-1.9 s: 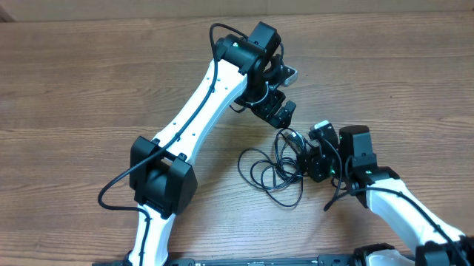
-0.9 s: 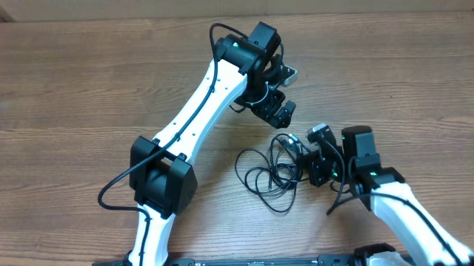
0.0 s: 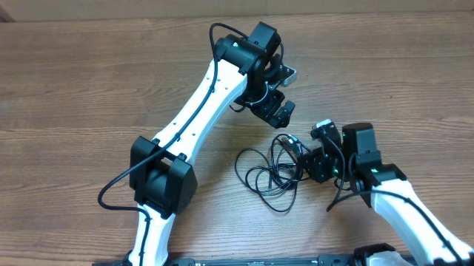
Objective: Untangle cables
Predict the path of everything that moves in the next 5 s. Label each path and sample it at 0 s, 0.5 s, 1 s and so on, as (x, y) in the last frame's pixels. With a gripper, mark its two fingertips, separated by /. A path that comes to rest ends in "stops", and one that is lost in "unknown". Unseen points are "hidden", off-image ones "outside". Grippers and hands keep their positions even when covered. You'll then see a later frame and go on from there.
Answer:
tangled black cables: (274, 173) (274, 173) (273, 174) (273, 177) (277, 167) (279, 157) (281, 150) (279, 151) (278, 144) (277, 137) (280, 138)
robot's left gripper: (258, 108)/(286, 124) (258, 108)/(286, 124) (258, 108)/(286, 124) (258, 108)/(286, 124) (258, 107)/(286, 124) (258, 107)/(286, 124) (259, 105)/(288, 122) (258, 103)/(287, 125) (242, 94)/(271, 115) (232, 88)/(264, 106) (236, 91)/(267, 107)
robot's right gripper: (300, 160)/(312, 154) (298, 163)/(312, 156) (292, 168)/(302, 162) (297, 163)/(297, 163) (300, 146)/(300, 146) (302, 134)/(302, 134) (306, 122)/(306, 122) (298, 124)/(298, 124) stops

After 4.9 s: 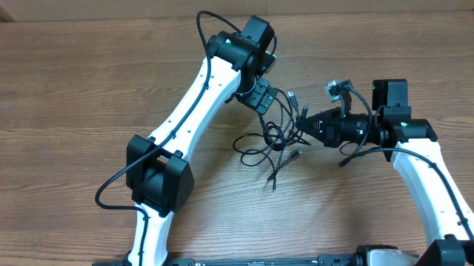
tangled black cables: (277, 136) (290, 144) (294, 163) (294, 163) (294, 163) (294, 163) (292, 166) (305, 151) (329, 125) (345, 108) (350, 105)
robot's left gripper: (232, 89)/(264, 106) (242, 97)/(273, 112) (240, 98)/(271, 114) (240, 98)/(271, 113) (240, 98)/(271, 113) (240, 98)/(271, 113) (240, 98)/(271, 113) (240, 98)/(271, 113) (240, 98)/(271, 113) (241, 96)/(272, 112) (262, 101)/(291, 112)
robot's right gripper: (299, 125)/(299, 125) (309, 127)/(309, 127) (307, 136)/(335, 137) (301, 145)/(326, 147) (282, 146)/(306, 144) (280, 139)/(302, 141) (279, 148)/(280, 148) (287, 147)/(287, 147) (325, 106)/(325, 106) (338, 87)/(338, 87) (344, 83)/(344, 83)

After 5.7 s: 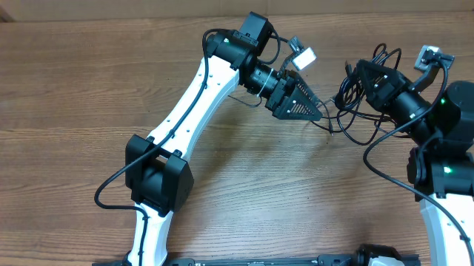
tangled black cables: (355, 100) (354, 92) (353, 84) (346, 86) stops
robot's left gripper: (319, 101)/(321, 115) (333, 86)/(344, 101) (322, 88)/(345, 98) (289, 77)/(315, 83) (281, 72)/(303, 71) (288, 76)/(311, 65) (306, 78)/(329, 64) (309, 72)/(333, 62) (330, 71)/(343, 74) (340, 76)/(344, 78) (341, 79)/(344, 81)
robot's right gripper: (360, 66)/(360, 66) (363, 53)/(363, 53) (363, 48)/(363, 48) (357, 51)/(357, 51) (357, 52)/(357, 52) (364, 48)/(364, 48) (370, 44)/(370, 44) stops

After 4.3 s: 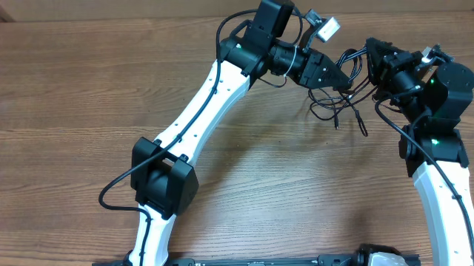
tangled black cables: (346, 87) (346, 86) (347, 86) (347, 87) (344, 89) (324, 100) (301, 119) (293, 123) (292, 124) (295, 129) (293, 129)
robot's left gripper: (341, 76)/(346, 79) (340, 77)/(345, 80) (340, 80)/(344, 82) (341, 82)/(342, 82) (340, 81)/(340, 81) (309, 83)/(309, 83) (274, 120)/(274, 120) (259, 124)/(259, 124) (260, 123)/(260, 123) (264, 122)/(264, 122) (269, 119)/(269, 119)
robot's right gripper: (367, 45)/(367, 45) (367, 45)/(367, 45) (367, 45)/(367, 45) (368, 44)/(368, 44) (367, 45)/(366, 49) (351, 47)/(356, 68) (316, 98)/(335, 82) (284, 135)/(294, 106) (274, 135)/(279, 110) (275, 126)/(280, 108) (278, 123)/(279, 118)

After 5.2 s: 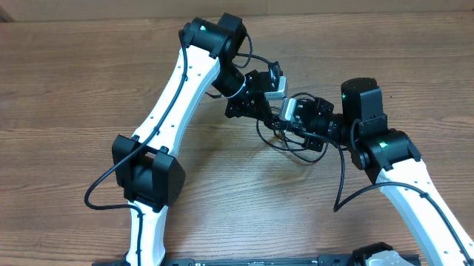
tangled black cables: (293, 129) (284, 120) (279, 119) (274, 118) (277, 122) (278, 123) (273, 118) (271, 116) (273, 116) stops
robot's left gripper: (270, 118)/(270, 118) (267, 96)/(267, 96) (260, 84)/(260, 85) (256, 93)/(256, 93) (272, 101)/(272, 102) (270, 99)/(270, 99) (263, 85)/(263, 85) (254, 77)/(254, 77) (253, 82)/(254, 83) (260, 90)/(260, 92) (259, 93)/(259, 95)
robot's right gripper: (278, 122)/(280, 118) (283, 122)/(283, 120) (280, 123)/(281, 122) (274, 123)/(287, 86) (280, 106)/(281, 103) (281, 106)/(281, 105) (282, 107)/(282, 107) (282, 107)/(282, 107) (280, 92)/(281, 92) (280, 90)/(280, 89) (280, 86)/(280, 86)

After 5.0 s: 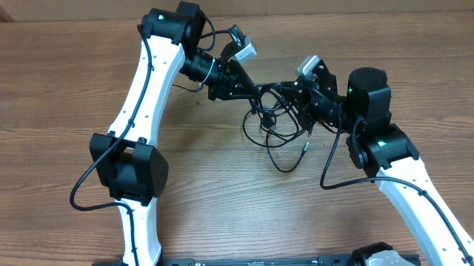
tangled black cables: (276, 117) (278, 116) (278, 115) (275, 113) (264, 106) (261, 108) (258, 108) (256, 108) (257, 107) (260, 107) (263, 108)
robot's left gripper: (259, 93)/(259, 95) (256, 97)/(257, 100) (257, 98)/(257, 98) (255, 91)/(255, 91) (244, 77)/(244, 78) (244, 77)/(244, 77) (245, 77)/(245, 77) (241, 75)/(241, 75) (238, 76)/(238, 76) (246, 81)/(246, 81) (251, 82)/(251, 82)
robot's right gripper: (280, 86)/(280, 86) (280, 83)/(280, 83) (280, 83)/(280, 83) (282, 85)/(282, 85) (281, 92)/(281, 92) (281, 106)/(281, 105) (283, 121)/(283, 121) (280, 129)/(292, 117) (270, 111)/(292, 86) (269, 105)/(289, 81) (279, 97)/(283, 92)

